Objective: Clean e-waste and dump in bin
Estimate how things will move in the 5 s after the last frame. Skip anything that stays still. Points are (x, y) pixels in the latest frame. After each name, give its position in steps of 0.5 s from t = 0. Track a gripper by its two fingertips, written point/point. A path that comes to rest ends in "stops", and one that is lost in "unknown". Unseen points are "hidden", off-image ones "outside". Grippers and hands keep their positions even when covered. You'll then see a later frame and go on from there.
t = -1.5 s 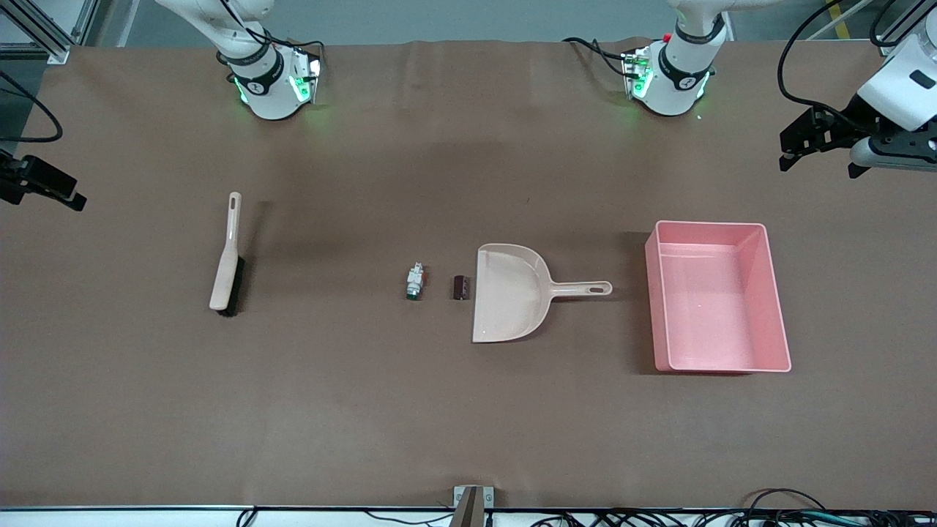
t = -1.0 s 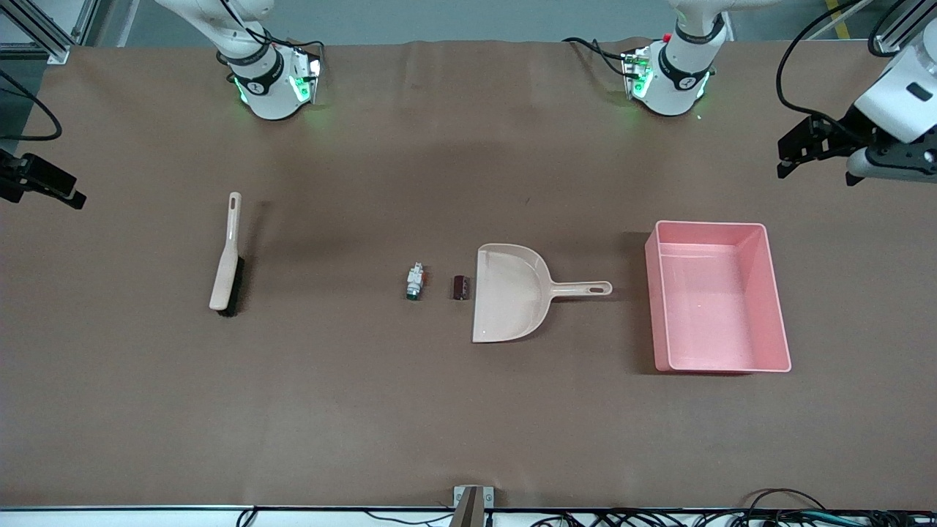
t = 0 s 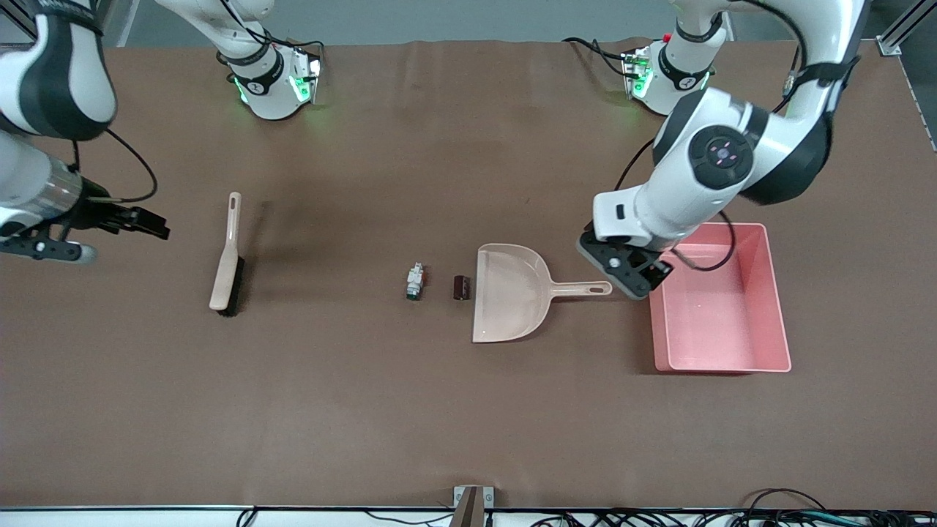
beige hand brush: (228, 262) (228, 262) (228, 262) (228, 262) (228, 262) (228, 262) (228, 262) (228, 262) (226, 263) (237, 267) (286, 262)
robot's left gripper: (594, 249)/(630, 282) (567, 265)/(585, 301) (559, 276)/(568, 306) (561, 278)/(568, 306) (556, 284)/(561, 308) (551, 285)/(554, 302) (552, 287)/(553, 301) (553, 290)/(554, 303) (548, 287)/(548, 300) stops
robot's right gripper: (120, 230)/(165, 235) (162, 239)/(201, 244) (194, 238)/(231, 242) (219, 240)/(254, 242) (221, 229)/(256, 231) (222, 227)/(245, 228) (224, 227)/(242, 228) (226, 227)/(239, 228) (226, 229)/(236, 229) (237, 234)/(247, 235) (305, 230)/(315, 230)

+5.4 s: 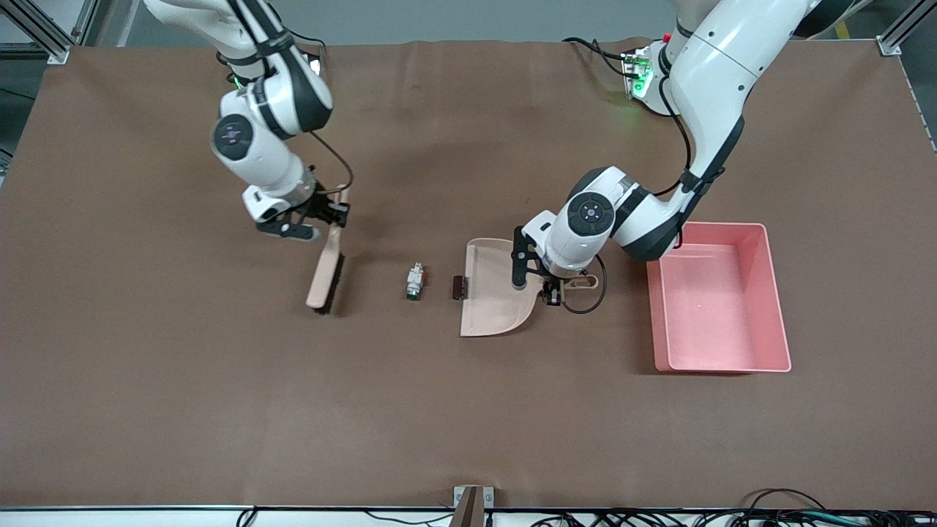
beige hand brush: (329, 258) (361, 252) (391, 248) (413, 253) (438, 257) (456, 259) (468, 255) (402, 263) (314, 283) (237, 297) (225, 273)
beige dustpan: (507, 285) (507, 285) (506, 286) (501, 287) (497, 288) (494, 289) (492, 290) (492, 293) (491, 297) (496, 304) (534, 318)
small white and green electronic part: (414, 281) (414, 281) (415, 281) (421, 284) (445, 289) (458, 291) (464, 290) (461, 294) (459, 300) (464, 306) (506, 320)
small dark capacitor: (458, 287) (458, 287) (458, 287) (455, 287) (463, 288) (492, 290) (500, 291) (491, 294) (500, 300) (514, 308) (553, 323)
robot's left gripper: (543, 281)/(543, 294) (543, 281)/(543, 294) (542, 281)/(543, 294) (538, 281)/(539, 294) (533, 282)/(533, 295) (531, 282)/(531, 295) (528, 282)/(529, 295) (528, 282)/(528, 295) (525, 285)/(526, 299) (531, 298)/(532, 312) (560, 316)/(562, 331)
robot's right gripper: (330, 223)/(340, 224) (370, 209)/(380, 210) (394, 210)/(404, 212) (417, 214)/(427, 216) (443, 222)/(453, 224) (462, 220)/(472, 222) (478, 211)/(489, 214) (434, 227)/(444, 232) (351, 256)/(362, 259) (222, 256)/(234, 258) (200, 229)/(210, 230)

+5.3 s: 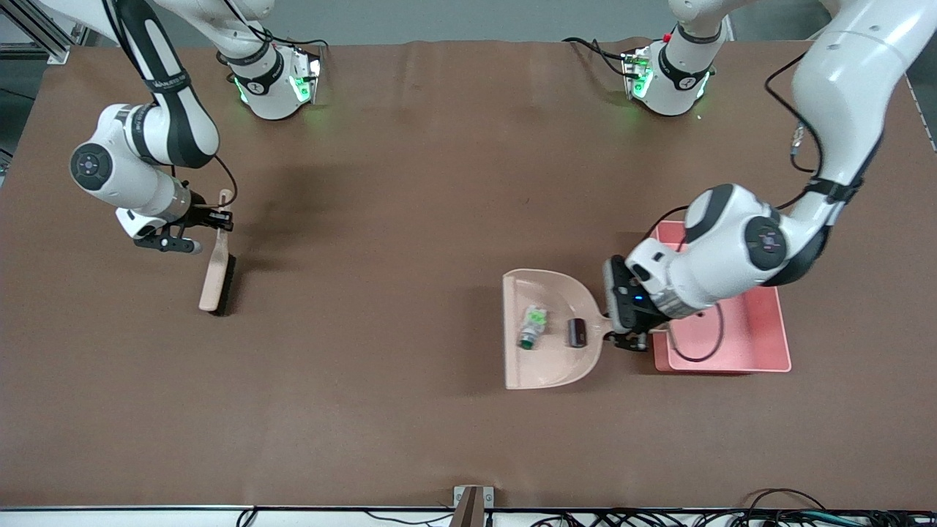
beige dustpan: (558, 326) (650, 320) (734, 310) (767, 302) (776, 302) (778, 307) (733, 326) (631, 322) (558, 310) (535, 294) (531, 282)
small white and green electronic part: (531, 328) (629, 318) (712, 306) (730, 299) (692, 296) (671, 294) hidden hidden (671, 294) stops
small dark capacitor: (577, 332) (670, 322) (751, 310) (746, 306) (703, 311) (677, 315) hidden hidden (676, 315) stops
robot's left gripper: (605, 323)/(607, 339) (695, 311)/(698, 328) (792, 296)/(796, 313) (824, 289)/(827, 306) (837, 289)/(839, 306) (836, 297)/(838, 314) (791, 315)/(794, 333) (673, 305)/(677, 322) (599, 299)/(600, 315) (570, 284)/(571, 298) (567, 271)/(568, 284)
robot's right gripper: (219, 226)/(230, 227) (228, 228)/(238, 229) (216, 230)/(246, 232) (194, 233)/(231, 236) (77, 220)/(129, 224) (2, 188)/(66, 191) (10, 194)/(71, 198) (19, 204)/(80, 205) (36, 208)/(97, 209) (29, 209)/(90, 211) (23, 208)/(84, 212)

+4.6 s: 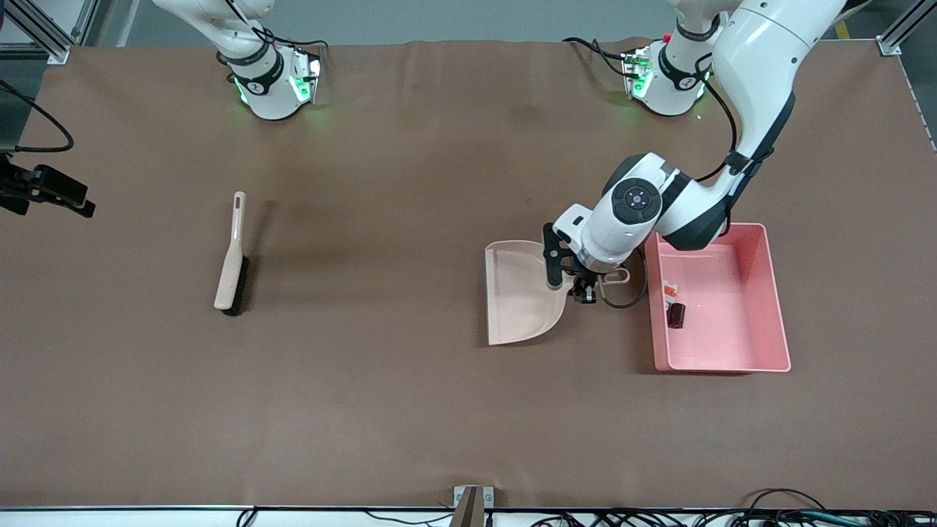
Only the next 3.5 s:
robot's left gripper: (570, 280)/(572, 294) (566, 269)/(567, 282) (566, 270)/(566, 283) (566, 267)/(567, 289) (610, 274)/(632, 314) (687, 273)/(738, 299) (794, 217)/(855, 228) (797, 164)/(861, 171)

